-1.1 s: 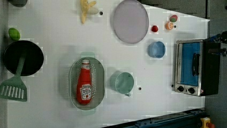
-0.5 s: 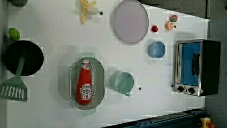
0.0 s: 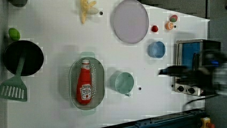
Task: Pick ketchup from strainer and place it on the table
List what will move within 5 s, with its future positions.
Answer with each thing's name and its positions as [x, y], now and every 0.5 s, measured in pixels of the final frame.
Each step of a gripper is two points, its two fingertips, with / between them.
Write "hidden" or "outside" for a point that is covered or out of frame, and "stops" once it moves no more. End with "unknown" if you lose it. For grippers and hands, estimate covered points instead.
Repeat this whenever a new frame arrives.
red ketchup bottle: [84, 83] [84, 83] [84, 83] [84, 83] [87, 83] [93, 81] [101, 79] [124, 68] [162, 49] [180, 60] [161, 63]
black robot gripper: [159, 72]/[170, 72] [113, 83]/[129, 83] [90, 86]/[105, 86] [80, 87]/[94, 87] [79, 88]/[92, 88] [84, 87]/[98, 88] [92, 85]/[105, 86] [114, 74]/[129, 76] [153, 54]/[167, 57] [174, 62]/[185, 65] [154, 65]/[164, 68]

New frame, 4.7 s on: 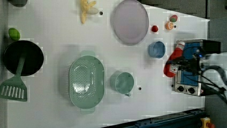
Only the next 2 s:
red ketchup bottle: [174, 60] [151, 65] [149, 65] [148, 65] [146, 65]
black robot gripper: [167, 62]/[178, 66] [145, 66]/[154, 70] outside outside outside

